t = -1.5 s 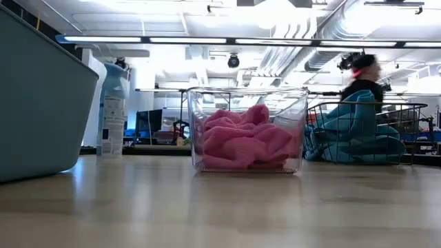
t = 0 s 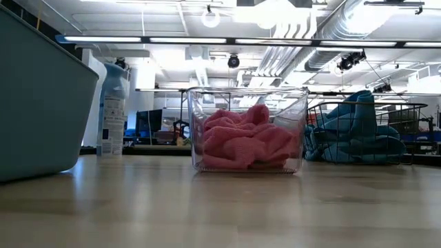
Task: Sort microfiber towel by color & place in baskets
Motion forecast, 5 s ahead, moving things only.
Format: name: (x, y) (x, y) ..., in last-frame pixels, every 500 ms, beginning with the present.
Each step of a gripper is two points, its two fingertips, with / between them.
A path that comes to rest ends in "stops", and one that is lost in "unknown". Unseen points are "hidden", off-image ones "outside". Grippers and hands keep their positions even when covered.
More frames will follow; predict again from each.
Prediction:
green microfiber towel: hidden hidden hidden (24, 1) (27, 34) (30, 75) hidden hidden hidden (24, 93) (24, 93)
left gripper: outside outside outside outside outside (45, 72)/(55, 69) (33, 83)/(43, 79) (18, 93)/(30, 90) (12, 80)/(36, 74) (3, 50)/(38, 38) outside

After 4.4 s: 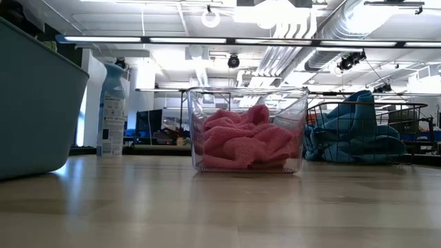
left gripper: (10, 62)/(48, 54) outside outside outside (90, 5)/(127, 0) (88, 15)/(126, 0) (82, 37)/(121, 5) (80, 62)/(116, 28) (81, 82)/(117, 49) (83, 92)/(118, 59) (83, 93)/(118, 61)
right gripper: outside outside outside outside outside outside outside (309, 0)/(345, 3) (321, 10)/(358, 35) (343, 18)/(371, 55) (347, 35)/(370, 74)

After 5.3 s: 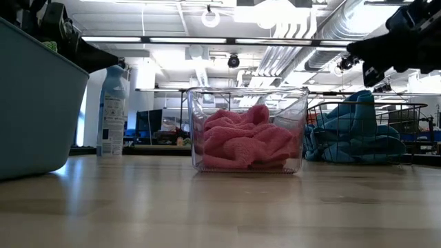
right gripper: (347, 48)/(368, 86) (347, 52)/(369, 90) (347, 56)/(370, 95) (347, 61)/(371, 99) stops

